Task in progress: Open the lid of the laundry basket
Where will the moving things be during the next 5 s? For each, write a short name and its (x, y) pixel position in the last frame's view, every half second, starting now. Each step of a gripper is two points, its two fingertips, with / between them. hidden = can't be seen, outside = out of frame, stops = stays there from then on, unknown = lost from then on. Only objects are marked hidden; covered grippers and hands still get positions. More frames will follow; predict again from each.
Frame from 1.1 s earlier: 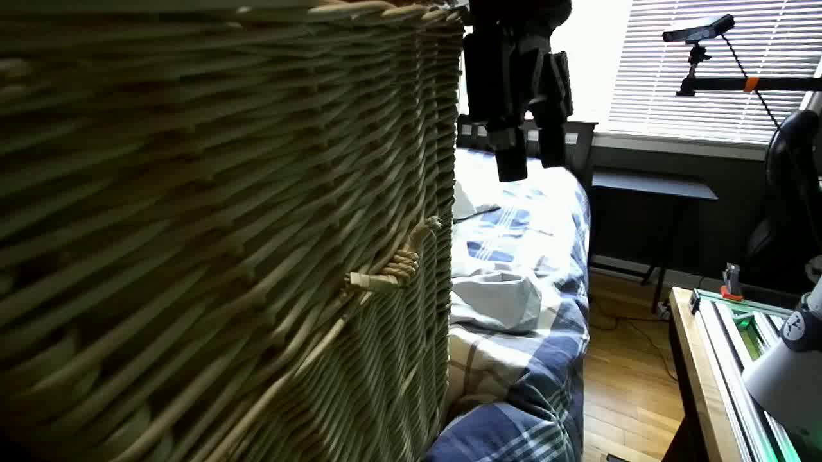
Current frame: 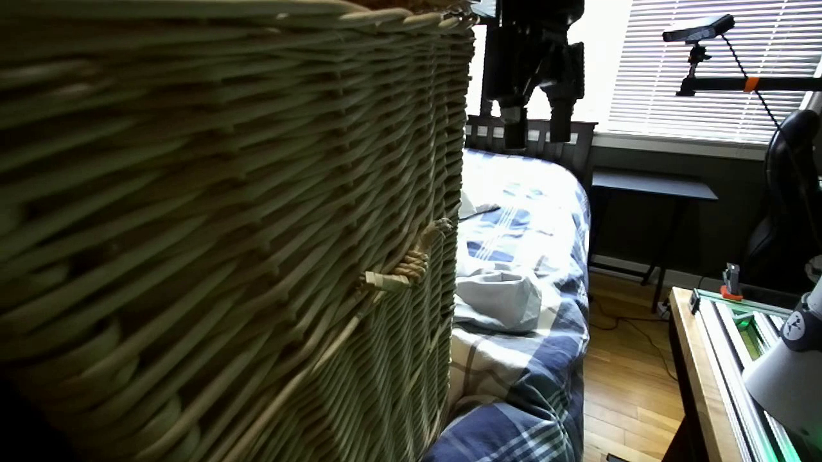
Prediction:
black robot gripper: (515, 146)/(560, 141) (517, 106)/(544, 102) (519, 66)/(529, 63) (497, 41)/(505, 41) (483, 32)/(492, 33) (481, 33)/(489, 33) (473, 28)/(483, 27) (460, 19)/(470, 20) (452, 10)/(462, 12) outside outside

